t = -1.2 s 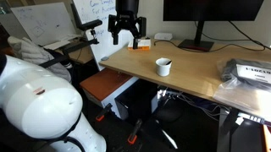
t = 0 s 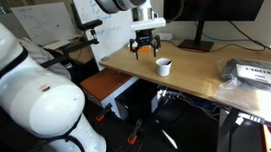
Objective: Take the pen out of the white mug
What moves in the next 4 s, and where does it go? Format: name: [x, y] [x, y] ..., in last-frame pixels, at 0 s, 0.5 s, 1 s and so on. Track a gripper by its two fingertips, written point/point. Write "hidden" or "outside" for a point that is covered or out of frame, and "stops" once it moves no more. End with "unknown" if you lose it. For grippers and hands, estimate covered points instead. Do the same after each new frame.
black pen: [166, 65] [166, 65] [166, 65] [166, 65] [164, 66] [163, 56] [165, 45] [177, 51] [181, 59]
black robot gripper: [137, 60]/[155, 57] [154, 61]/[163, 59] [159, 63]/[166, 61] [161, 65]/[168, 64] [164, 65]/[166, 64] [165, 55]/[167, 54] [166, 46]/[168, 45] [178, 53]/[180, 52] [180, 54]/[185, 53]

